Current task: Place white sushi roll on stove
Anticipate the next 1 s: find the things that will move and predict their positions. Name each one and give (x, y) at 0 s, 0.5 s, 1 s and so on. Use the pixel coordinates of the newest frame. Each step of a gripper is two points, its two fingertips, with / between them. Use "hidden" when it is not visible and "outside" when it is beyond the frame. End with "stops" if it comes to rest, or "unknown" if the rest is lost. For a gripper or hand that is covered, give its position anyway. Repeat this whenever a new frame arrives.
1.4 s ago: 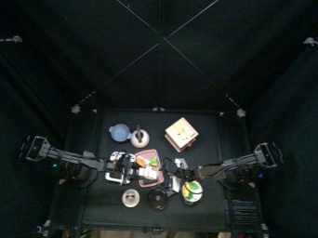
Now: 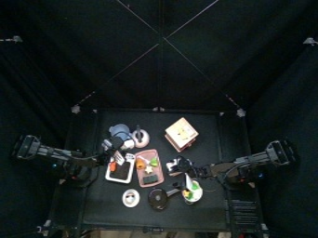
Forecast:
robot's left gripper: (125, 144)/(131, 152) (120, 156)/(128, 163) (121, 166)/(130, 171)

